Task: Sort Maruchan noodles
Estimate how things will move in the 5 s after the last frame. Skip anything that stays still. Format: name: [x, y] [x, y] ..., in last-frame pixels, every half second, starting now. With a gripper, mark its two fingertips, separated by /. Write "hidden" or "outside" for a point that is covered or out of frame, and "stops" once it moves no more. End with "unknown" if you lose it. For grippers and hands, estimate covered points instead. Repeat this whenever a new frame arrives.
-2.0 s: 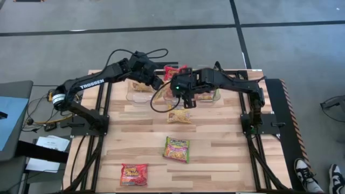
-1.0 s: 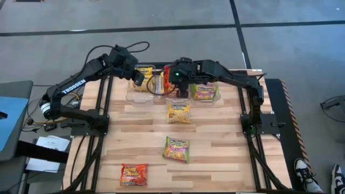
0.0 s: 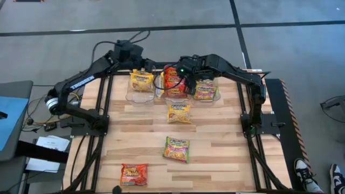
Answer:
yellow noodle packet: [160, 85] [160, 85] [160, 85] [160, 85] [160, 85] [160, 85] [158, 85] [159, 82] [158, 75] [149, 74] [141, 80]
robot's left gripper: [151, 61]/[155, 62] [160, 72]/[163, 73] [160, 76]/[164, 77] [160, 79]/[164, 81] [160, 81]/[164, 82] [160, 83]/[164, 84] [161, 83]/[162, 83] [163, 82]/[163, 82] [160, 74]/[161, 74] [148, 69]/[148, 69] [142, 73]/[142, 73]

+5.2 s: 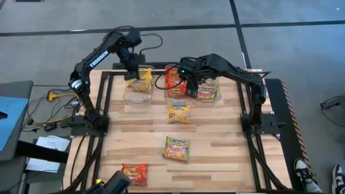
robot's left gripper: [139, 78]/[139, 78] [138, 89]/[138, 89] [142, 84]/[142, 84] [143, 85]/[143, 85] [143, 86]/[143, 86] [143, 80]/[142, 83] [141, 77]/[141, 81] [140, 75]/[142, 79] [143, 82]/[145, 85] [141, 86]/[142, 90] [130, 95]/[130, 100]
robot's right gripper: [189, 86]/[191, 78] [187, 86]/[190, 78] [187, 86]/[190, 78] [187, 86]/[190, 78] [187, 86]/[190, 78] [187, 86]/[190, 79] [187, 87]/[190, 79] [191, 89]/[194, 81] [197, 104]/[199, 96] [209, 120]/[211, 113] [200, 143]/[201, 135]

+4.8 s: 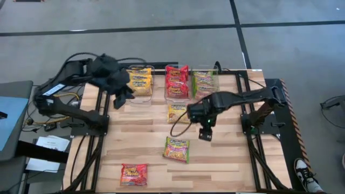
green noodle packet: [177, 149] [177, 149] [177, 149] [177, 150] [178, 149] [181, 145] [184, 142] [190, 124] [197, 102] [202, 92] [206, 91]
robot's left gripper: [134, 92]/[135, 97] [126, 106]/[126, 111] [124, 114]/[123, 120] [122, 115]/[122, 122] [122, 115]/[122, 121] [122, 114]/[122, 121] [121, 114]/[121, 120] [121, 114]/[121, 120] [121, 114]/[121, 120] [122, 111]/[122, 118] [122, 106]/[124, 112]
robot's right gripper: [204, 135]/[206, 127] [193, 151]/[194, 143] [184, 150]/[184, 141] [178, 148]/[179, 139] [179, 150]/[180, 142] [180, 148]/[180, 148] [184, 142]/[184, 142] [187, 125]/[187, 125] [190, 100]/[190, 100] [204, 78]/[204, 77] [207, 83]/[207, 83]

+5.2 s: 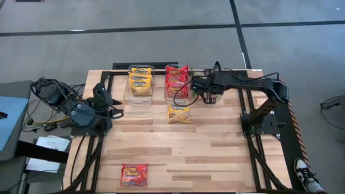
robot's left gripper: [123, 104]/[124, 110] [123, 103]/[124, 110] [123, 103]/[124, 109] [123, 104]/[124, 110] [123, 104]/[124, 110] [121, 108]/[122, 114] [119, 105]/[120, 111] [122, 94]/[125, 101] [128, 99]/[130, 107] [121, 118]/[121, 125] [119, 130]/[118, 138]
robot's right gripper: [208, 85]/[208, 85] [204, 88]/[204, 88] [205, 96]/[205, 95] [205, 97]/[205, 97] [204, 99]/[205, 96] [202, 95]/[205, 90] [200, 96]/[202, 91] [199, 100]/[201, 94] [197, 104]/[199, 98] [196, 114]/[199, 107] [196, 128]/[201, 121]

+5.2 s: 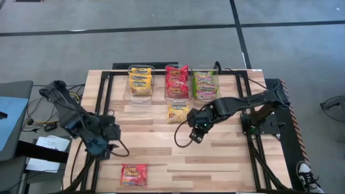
red noodle packet: [134, 175] [134, 175] [134, 175] [134, 175] [134, 175] [136, 176] [141, 176] [148, 164] [154, 150] [157, 142] [163, 129]
robot's left gripper: [120, 139]/[119, 146] [124, 152]/[121, 159] [130, 157]/[128, 164] [134, 161]/[132, 167] [135, 164]/[133, 170] [136, 169]/[135, 175] [140, 173]/[140, 173] [146, 159]/[146, 159] [150, 146]/[150, 146] [152, 139]/[152, 139] [158, 126]/[158, 126]
robot's right gripper: [195, 133]/[199, 127] [189, 140]/[193, 133] [189, 140]/[193, 133] [189, 140]/[193, 133] [189, 140]/[193, 133] [189, 140]/[193, 133] [189, 139]/[193, 133] [188, 137]/[193, 131] [186, 131]/[191, 125] [181, 124]/[185, 118] [177, 112]/[181, 106]

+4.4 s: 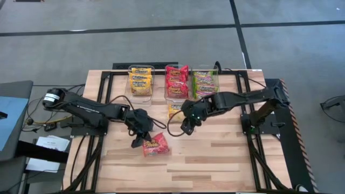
red noodle packet: [155, 145] [162, 131] [163, 126] [162, 123] [156, 122] [150, 122] [149, 122] [150, 123] [154, 126] [156, 131] [157, 133]
robot's left gripper: [152, 141]/[152, 141] [157, 128]/[157, 128] [160, 119]/[160, 119] [160, 119]/[160, 119] [160, 118]/[160, 118] [150, 119]/[150, 119] [140, 125]/[140, 125] [144, 124]/[144, 124] [149, 127]/[149, 127] [151, 134]/[151, 134] [154, 133]/[154, 133]
robot's right gripper: [182, 125]/[187, 119] [178, 115]/[182, 108] [174, 110]/[176, 104] [166, 117]/[168, 111] [162, 127]/[162, 121] [156, 124]/[158, 118] [155, 123]/[158, 118] [156, 123]/[160, 118] [157, 123]/[161, 118] [160, 124]/[164, 119] [162, 131]/[166, 125]

